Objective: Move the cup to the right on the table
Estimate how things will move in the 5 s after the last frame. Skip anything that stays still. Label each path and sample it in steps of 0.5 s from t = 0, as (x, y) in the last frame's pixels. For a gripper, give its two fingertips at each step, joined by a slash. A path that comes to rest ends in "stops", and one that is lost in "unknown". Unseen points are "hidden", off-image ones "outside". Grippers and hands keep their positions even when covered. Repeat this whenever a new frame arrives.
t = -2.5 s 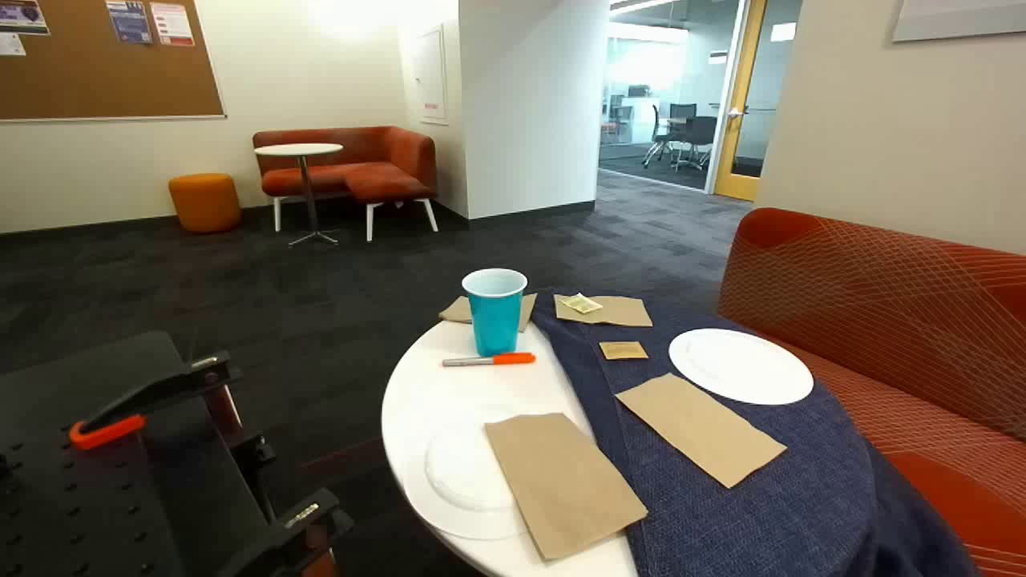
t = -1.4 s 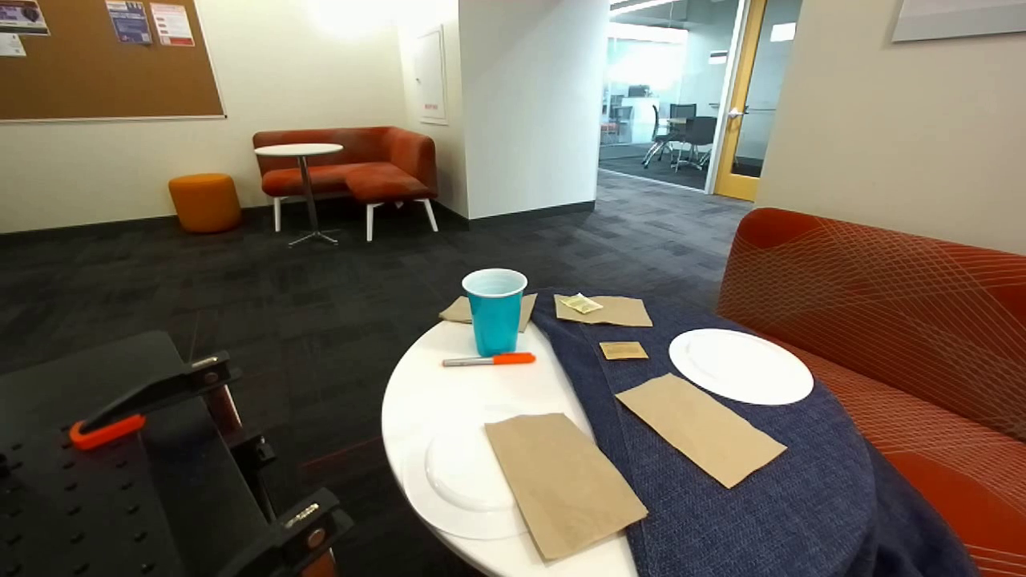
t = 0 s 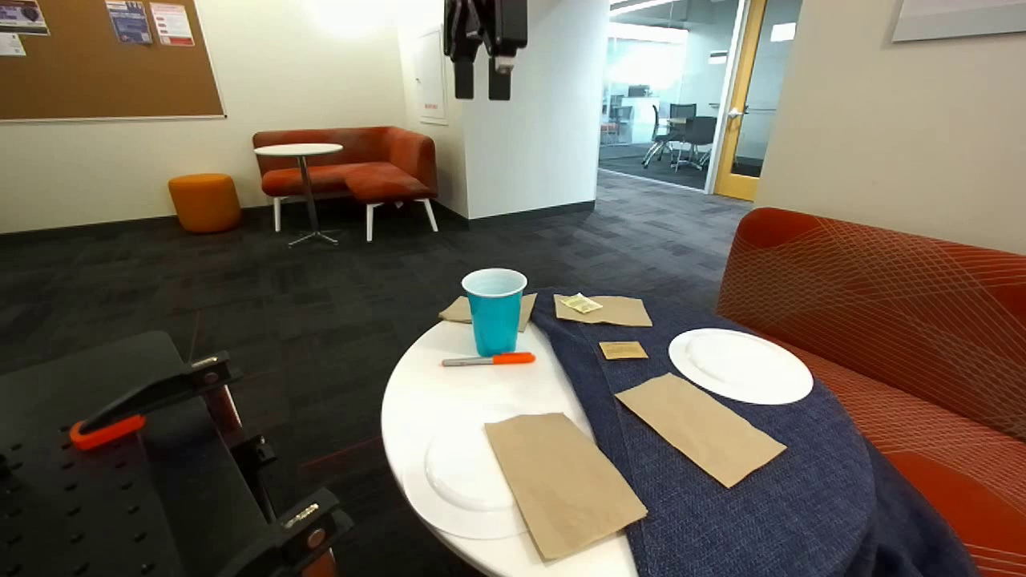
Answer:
gripper: (501, 102)/(467, 100) (510, 177)/(479, 164) (510, 233)/(480, 216) (505, 256)/(476, 238) (507, 258)/(478, 239) (525, 273)/(495, 254) (523, 295)/(493, 275) (518, 309)/(487, 288) (524, 320)/(494, 299) (518, 331)/(504, 320) (508, 327)/(506, 326)

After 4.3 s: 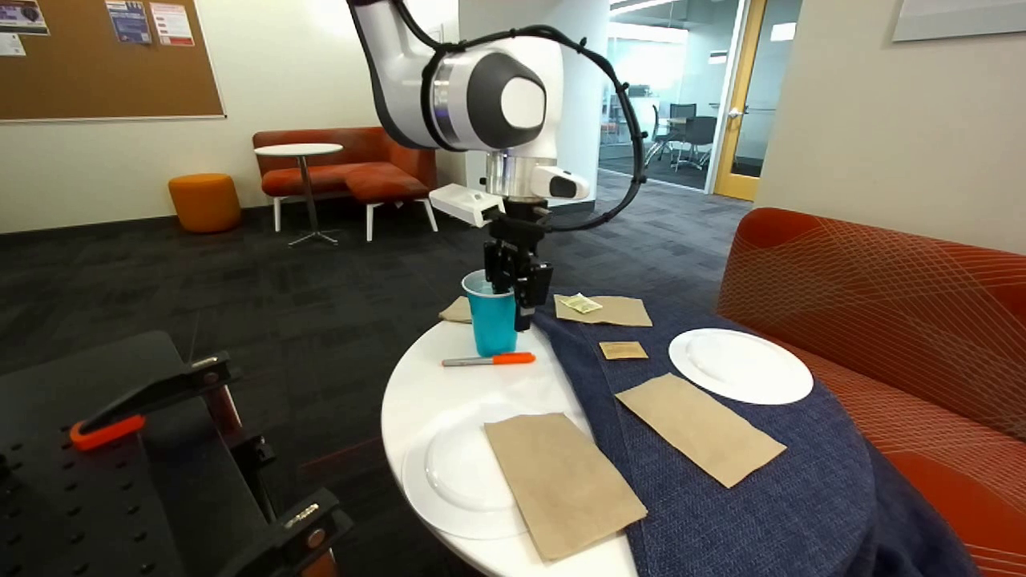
teal plastic cup: (495, 311) (494, 316) (497, 313) (533, 270) (578, 243) (631, 233) (673, 251) (704, 286) (715, 331) (719, 363) (718, 392)
gripper: (522, 328)/(502, 314) (508, 328)/(506, 327) (510, 321)/(508, 320) (542, 279)/(539, 278) (600, 246)/(597, 245) (651, 244)/(648, 242) (700, 262)/(697, 260) (720, 304)/(718, 301) (723, 353)/(722, 350) (719, 390)/(718, 386) (717, 429)/(718, 425)

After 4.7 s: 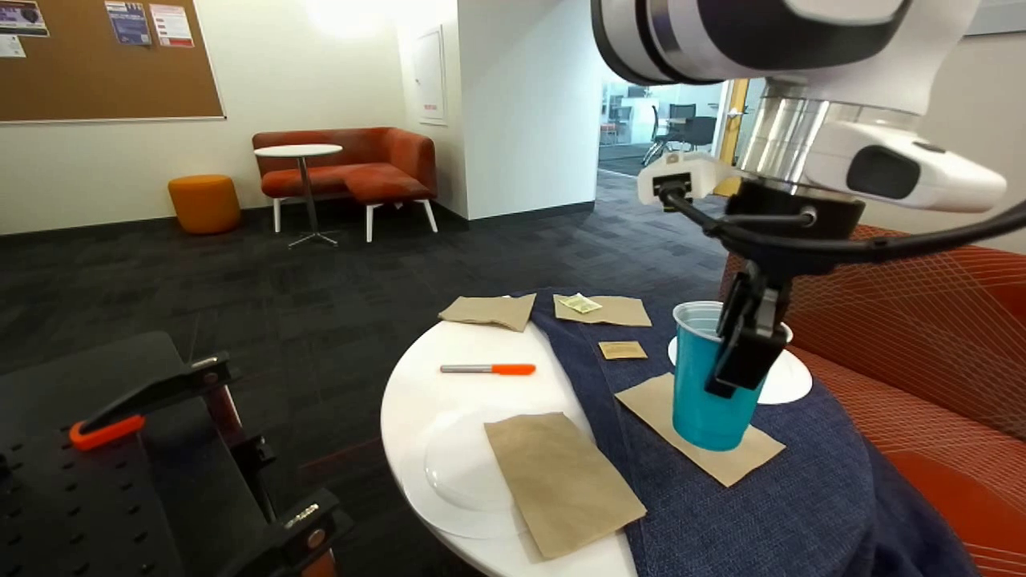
teal plastic cup: (720, 372) (717, 402) (714, 433) (712, 462) stops
gripper: (718, 399)/(718, 395) (718, 446)/(719, 442) (719, 473)/(720, 469) (716, 490)/(722, 459) (721, 491)/(730, 426) (700, 479)/(708, 410) (700, 434)/(694, 364) (705, 329)/(668, 283) (652, 230)/(604, 213) (593, 200)/(534, 194) (586, 196)/(519, 193)

